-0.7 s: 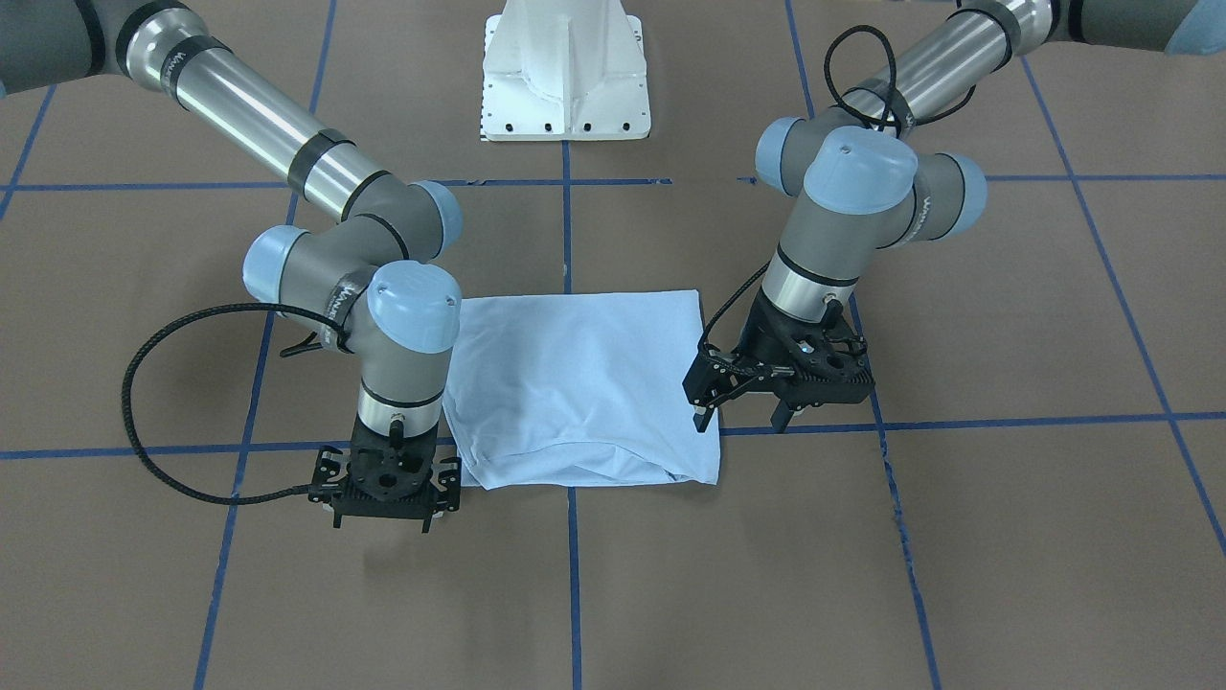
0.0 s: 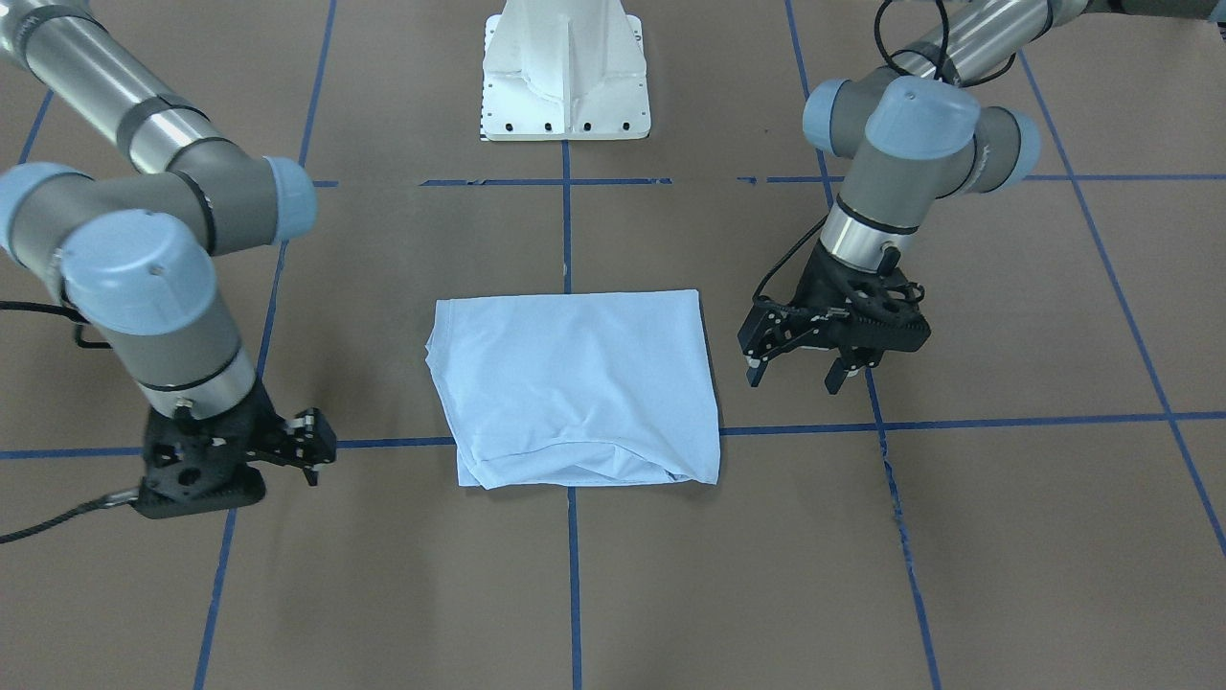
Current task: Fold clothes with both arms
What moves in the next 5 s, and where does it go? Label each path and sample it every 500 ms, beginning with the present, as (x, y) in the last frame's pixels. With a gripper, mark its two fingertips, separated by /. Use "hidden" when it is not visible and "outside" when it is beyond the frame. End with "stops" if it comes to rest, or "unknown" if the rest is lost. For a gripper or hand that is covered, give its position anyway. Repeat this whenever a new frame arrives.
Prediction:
robot's left gripper: (825, 392)/(753, 384) (977, 307)/(895, 293) (1183, 268)/(1088, 251) outside outside stops
robot's right gripper: (309, 478)/(217, 492) (75, 374)/outside outside outside outside outside outside outside outside outside outside

